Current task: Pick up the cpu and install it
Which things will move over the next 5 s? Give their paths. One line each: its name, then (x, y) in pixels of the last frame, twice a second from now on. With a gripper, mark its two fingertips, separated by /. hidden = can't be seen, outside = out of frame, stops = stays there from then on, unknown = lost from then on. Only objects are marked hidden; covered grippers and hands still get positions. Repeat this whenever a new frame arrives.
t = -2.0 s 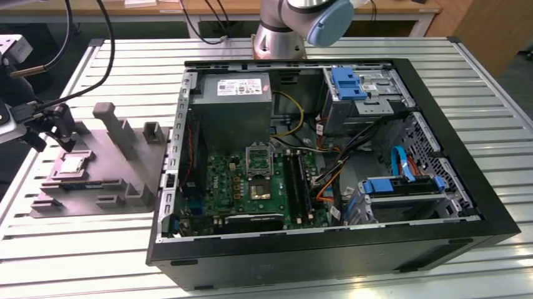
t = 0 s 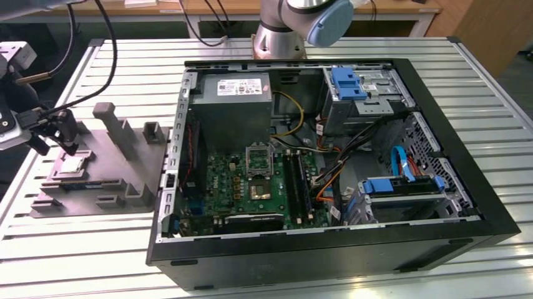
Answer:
gripper: (76, 156)/(51, 157) (79, 159)/(54, 160) (81, 162)/(57, 163) (83, 164)/(60, 165) (84, 166)/(61, 167) (86, 167)/(62, 168) stops

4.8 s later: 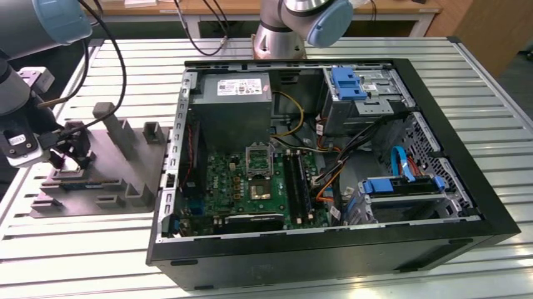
square silver CPU: (72, 164) (72, 164) (72, 164) (71, 164) (71, 164) (69, 163) (67, 161) (62, 158) (57, 153) stops
gripper: (88, 169)/(66, 170) (88, 170)/(66, 170) (88, 170)/(66, 170) (87, 170)/(68, 171) (87, 170)/(68, 170) (86, 169)/(67, 169) (84, 167)/(65, 168) (81, 164)/(62, 164) (75, 158)/(55, 159) stops

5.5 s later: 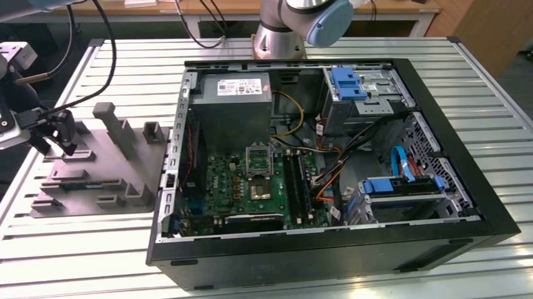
square silver CPU: (56, 151) (55, 150) (54, 149) (52, 148) (51, 147) (49, 145) (47, 143) (45, 141) (43, 138) (39, 134) (35, 131)
gripper: (74, 157)/(54, 158) (73, 156)/(53, 156) (72, 155)/(52, 155) (71, 154)/(51, 154) (70, 153)/(50, 153) (69, 151)/(49, 152) (68, 150)/(47, 151) (66, 148)/(45, 149) (62, 144)/(41, 145) (59, 140)/(38, 141) (56, 137)/(34, 138)

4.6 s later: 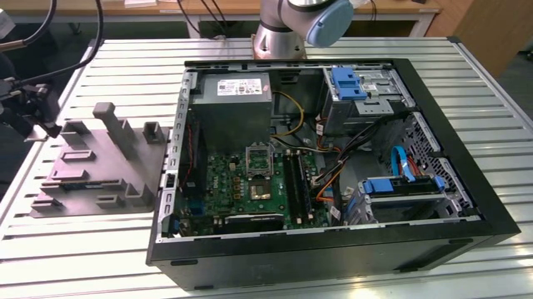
square silver CPU: (38, 134) (34, 130) (30, 126) (24, 121) (17, 115) (9, 105) (3, 96) (0, 89) (0, 87) (6, 86) (22, 86)
gripper: (58, 140)/(37, 140) (55, 136)/(33, 137) (52, 132)/(29, 133) (48, 128)/(25, 129) (41, 122)/(18, 122) (35, 114)/(11, 114) (25, 103)/(0, 104) (17, 94)/outside (17, 94)/outside (28, 93)/(2, 94) (44, 93)/(18, 94)

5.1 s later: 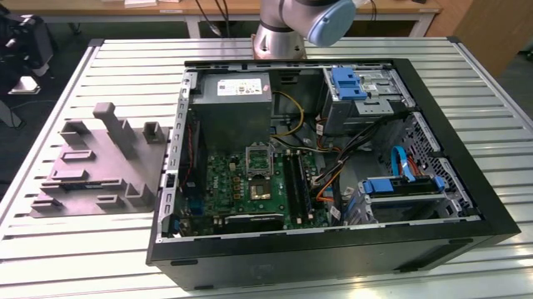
square silver CPU: (25, 86) (43, 86) (60, 85) (74, 85) (82, 84) (83, 83) (85, 81) (96, 82) (110, 82) (127, 83) (143, 83)
gripper: (47, 93)/(22, 94) (64, 92)/(38, 93) (80, 92)/(54, 93) (94, 91)/(68, 92) (104, 91)/(78, 92) (103, 90)/(78, 91) (103, 88)/(77, 89) (113, 89)/(87, 89) (127, 89)/(102, 89) (143, 89)/(118, 89) (159, 88)/(133, 89)

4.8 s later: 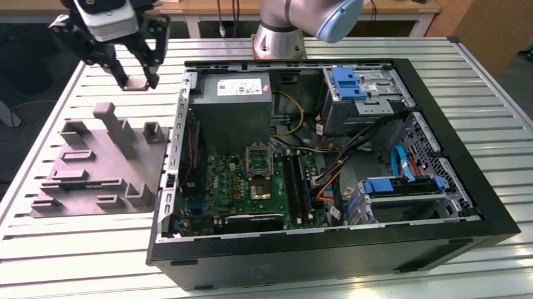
square silver CPU: (137, 83) (152, 83) (168, 83) (184, 83) (200, 83) (210, 83) (221, 83) (232, 83) (235, 86) (238, 90) (241, 92)
gripper: (153, 89)/(127, 89) (169, 88)/(143, 89) (184, 88)/(159, 89) (199, 88)/(174, 89) (215, 88)/(190, 89) (230, 88)/(205, 89) (244, 88)/(220, 88) (246, 87)/(221, 88) (246, 90)/(221, 91) (247, 95)/(222, 96) (257, 96)/(232, 97)

